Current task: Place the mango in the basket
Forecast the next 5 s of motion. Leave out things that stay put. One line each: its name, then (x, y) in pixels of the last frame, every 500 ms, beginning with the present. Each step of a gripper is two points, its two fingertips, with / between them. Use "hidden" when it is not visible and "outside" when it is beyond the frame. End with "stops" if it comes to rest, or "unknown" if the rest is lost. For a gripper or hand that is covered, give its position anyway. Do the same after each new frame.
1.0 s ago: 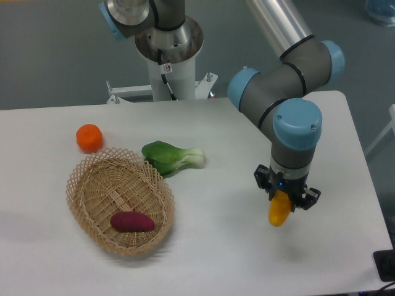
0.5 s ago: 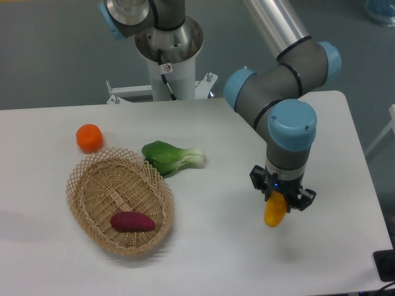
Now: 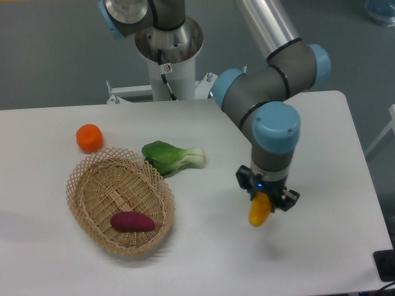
yellow mango: (261, 206) (220, 204) (181, 193) (142, 182) (117, 182) (112, 187) (113, 192) (114, 196) stops
gripper: (274, 208)/(258, 199) (231, 206)/(216, 198) (182, 198)/(169, 189) (139, 189)/(128, 178) (122, 186)/(112, 174) (116, 197)/(98, 176) (122, 200)/(101, 178) (168, 213)/(141, 192) (224, 207)/(196, 185) (259, 206)/(230, 185) (278, 202)/(248, 182)

